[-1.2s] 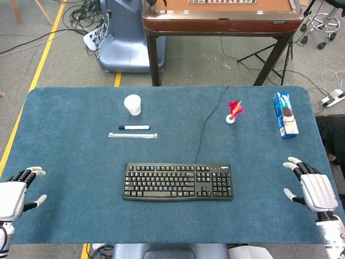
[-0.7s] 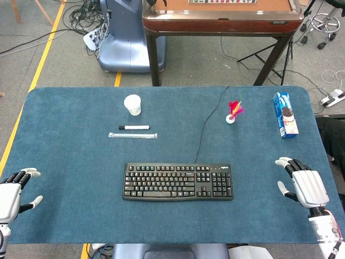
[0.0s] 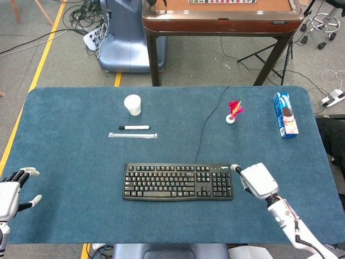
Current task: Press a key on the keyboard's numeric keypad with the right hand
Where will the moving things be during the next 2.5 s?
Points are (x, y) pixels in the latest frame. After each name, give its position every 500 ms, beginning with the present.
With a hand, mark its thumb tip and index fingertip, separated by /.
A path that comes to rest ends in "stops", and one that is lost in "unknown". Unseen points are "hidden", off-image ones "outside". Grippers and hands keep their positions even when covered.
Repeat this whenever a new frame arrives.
right robot hand: (245, 185)/(232, 168) (230, 186)/(219, 172) (228, 187)/(217, 173) (224, 186)/(213, 173) (224, 187)/(213, 174) (234, 183)/(220, 167)

